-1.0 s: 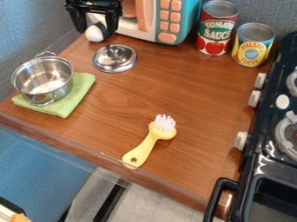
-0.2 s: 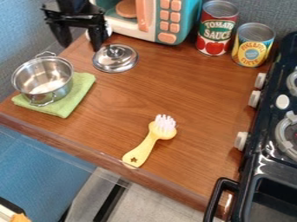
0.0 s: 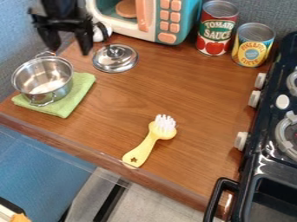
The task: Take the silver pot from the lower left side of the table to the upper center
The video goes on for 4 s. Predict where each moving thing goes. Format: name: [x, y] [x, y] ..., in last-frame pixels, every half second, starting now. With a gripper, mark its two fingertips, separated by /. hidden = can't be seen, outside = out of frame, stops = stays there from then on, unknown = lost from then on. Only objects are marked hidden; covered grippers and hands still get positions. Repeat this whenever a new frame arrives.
silver pot: [43, 79] [43, 79] [43, 79] [40, 80] [36, 78] [75, 62] [120, 61] [145, 64] [170, 68]
black robot gripper: [54, 51]/[85, 55] [47, 69]/[78, 75] [50, 90]/[72, 98] [56, 90]/[67, 94] [58, 85]/[63, 87] [97, 68]/[101, 70] [143, 70]/[147, 72] [167, 75]/[172, 77] [192, 81]/[196, 83]

